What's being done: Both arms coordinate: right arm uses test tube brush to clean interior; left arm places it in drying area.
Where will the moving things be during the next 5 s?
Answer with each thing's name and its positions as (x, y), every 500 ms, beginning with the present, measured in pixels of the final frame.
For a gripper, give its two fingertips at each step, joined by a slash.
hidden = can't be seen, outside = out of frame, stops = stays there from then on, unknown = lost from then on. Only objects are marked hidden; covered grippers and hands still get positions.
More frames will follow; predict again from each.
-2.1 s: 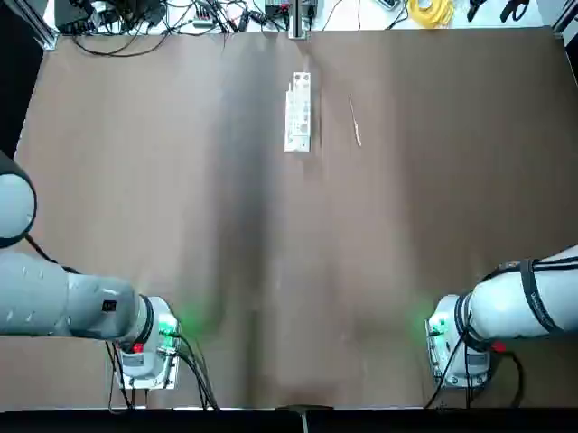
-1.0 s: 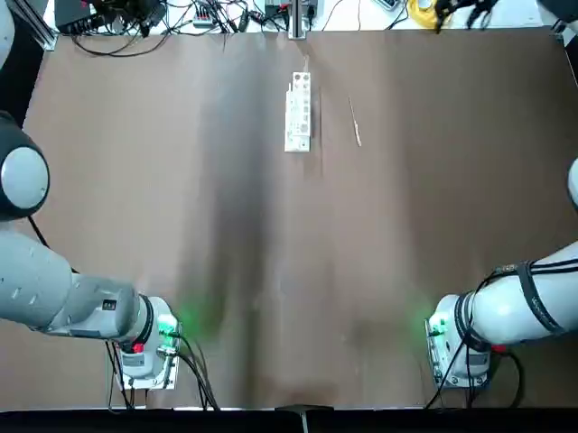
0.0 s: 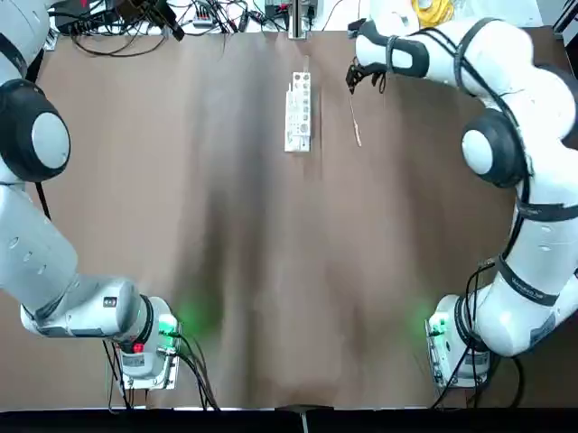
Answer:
thin test tube brush: (355, 122) (355, 122) (355, 122) (354, 121) (354, 120) (355, 117) (361, 108) (360, 98) (352, 74) (339, 58) (324, 47)
left gripper: (181, 39)/(164, 27) (176, 39)/(158, 29) (172, 38)/(151, 36) (170, 40)/(147, 41) (172, 40)/(149, 40) (172, 37)/(149, 36) (171, 36)/(147, 34) (166, 36)/(140, 32) (162, 37)/(135, 31) (157, 35)/(128, 30) (152, 32)/(123, 29)
right gripper: (351, 92)/(372, 85) (344, 107)/(360, 97) (342, 114)/(356, 107) (347, 113)/(353, 110) (349, 110)/(351, 109) (346, 107)/(350, 106) (348, 102)/(352, 101) (347, 92)/(350, 92) (340, 67)/(344, 68) (331, 49)/(333, 51) (319, 37)/(321, 39)

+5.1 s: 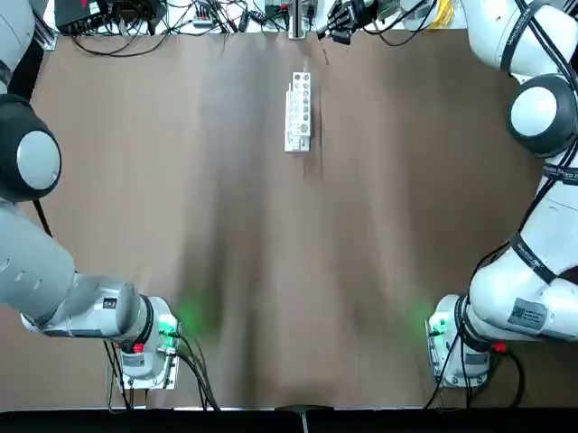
thin test tube brush: (322, 46) (308, 45) (305, 40) (305, 42) (306, 44) (304, 47) (304, 49) (305, 51) (304, 55) (305, 59) (305, 63)
right gripper: (318, 35)/(320, 38) (306, 26)/(307, 29) (303, 14)/(303, 18) (302, 15)/(303, 20) (303, 18)/(304, 23) (302, 22)/(303, 26) (303, 24)/(303, 28) (303, 26)/(303, 30) (302, 31)/(303, 36) (303, 34)/(303, 39) (303, 39)/(303, 43)

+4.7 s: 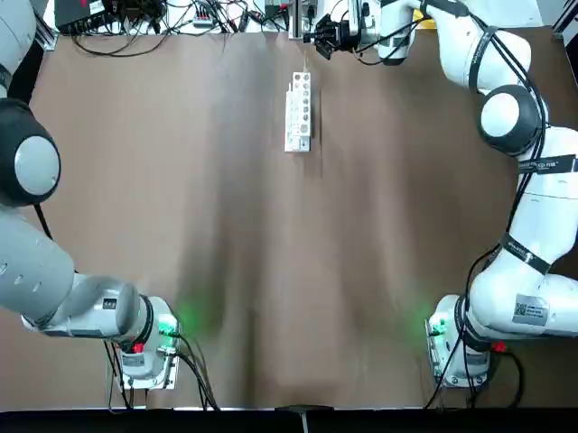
thin test tube brush: (305, 60) (305, 65) (305, 69) (304, 75) (304, 69) (305, 62) (306, 58) (307, 50) (317, 51) (332, 58) (347, 64)
left gripper: (156, 31)/(126, 27) (156, 31)/(126, 27) (156, 31)/(126, 27) (156, 31)/(126, 27) (156, 31)/(126, 27) (156, 31)/(126, 27) (155, 30)/(125, 27) (151, 29)/(122, 26) (167, 29)/(143, 24) (193, 32)/(178, 23) (220, 34)/(213, 22)
right gripper: (303, 36)/(303, 41) (303, 41)/(303, 46) (303, 46)/(303, 51) (303, 53)/(303, 57) (303, 46)/(303, 50) (304, 38)/(304, 42) (305, 33)/(306, 37) (306, 24)/(307, 29) (316, 30)/(317, 34) (330, 43)/(331, 48) (344, 57)/(346, 61)

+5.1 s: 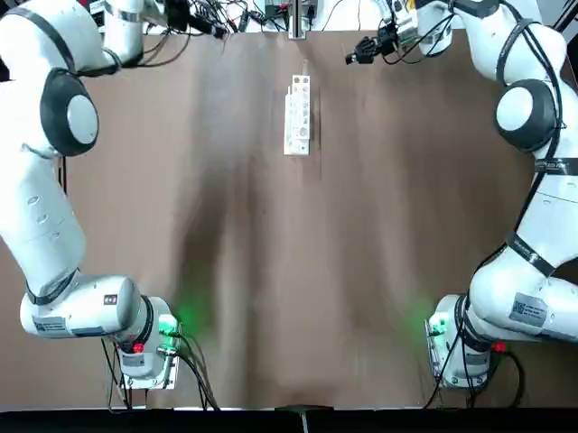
thin test tube brush: (349, 65) (356, 80) (364, 96) (357, 104) (357, 115) stops
left gripper: (223, 34)/(218, 22) (250, 55)/(247, 38) (276, 75)/(275, 55) (293, 81)/(292, 60) (302, 89)/(301, 69) (307, 87)/(305, 70) (308, 85)/(306, 72) (308, 83)/(307, 72) (309, 82)/(308, 73) (309, 80)/(308, 73) (309, 77)/(308, 71)
right gripper: (346, 59)/(348, 63) (351, 68)/(353, 72) (356, 77)/(359, 80) (352, 88)/(355, 91) (354, 101)/(357, 103) (353, 102)/(359, 106) (360, 82)/(378, 94) (389, 46)/(412, 51) (415, 19)/(442, 18) (434, 12)/(464, 9) (449, 15)/(481, 12)

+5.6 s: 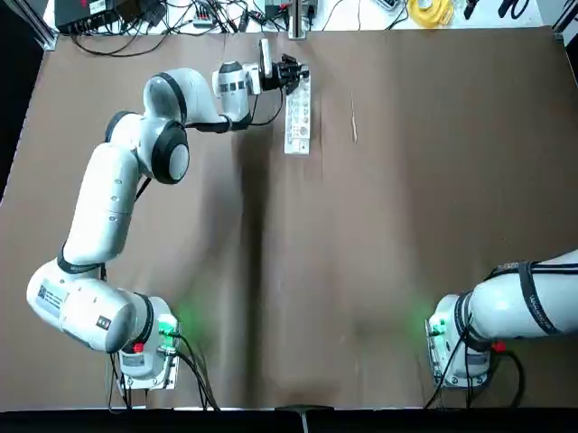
clear glass test tube: (304, 75) (305, 56) (307, 39) (303, 33) (298, 27) (290, 24) (283, 23) (283, 29) (283, 35) stops
left gripper: (309, 74)/(308, 69) (310, 47)/(309, 42) (311, 25)/(310, 19) (306, 14)/(305, 9) (299, 12)/(298, 8) (293, 21)/(292, 16) (289, 30)/(287, 25) (288, 38)/(286, 34) (286, 47)/(285, 42) stops
right gripper: (467, 18)/(501, 16) (475, 13)/(510, 13) (482, 10)/(518, 11) (481, 11)/(516, 11) (481, 11)/(516, 11) (481, 11)/(516, 11) (481, 11)/(516, 12) (480, 13)/(515, 13) stops

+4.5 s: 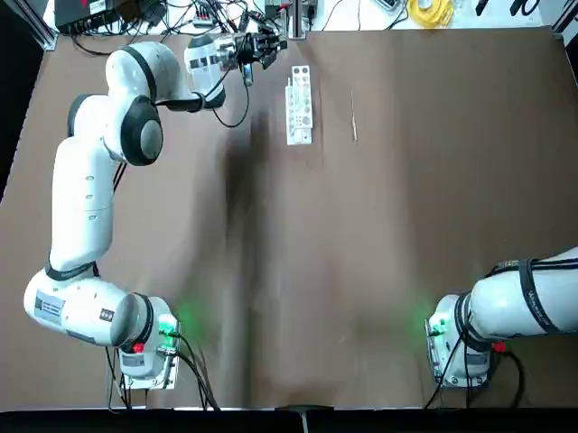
clear glass test tube: (284, 35) (282, 39) (284, 40) (285, 47) (286, 55) (287, 61) (289, 67) stops
left gripper: (287, 46)/(285, 41) (286, 50)/(284, 45) (288, 51)/(286, 45) (289, 58)/(287, 53) (289, 66)/(288, 62) (291, 71)/(289, 67) (291, 76)/(290, 72) stops

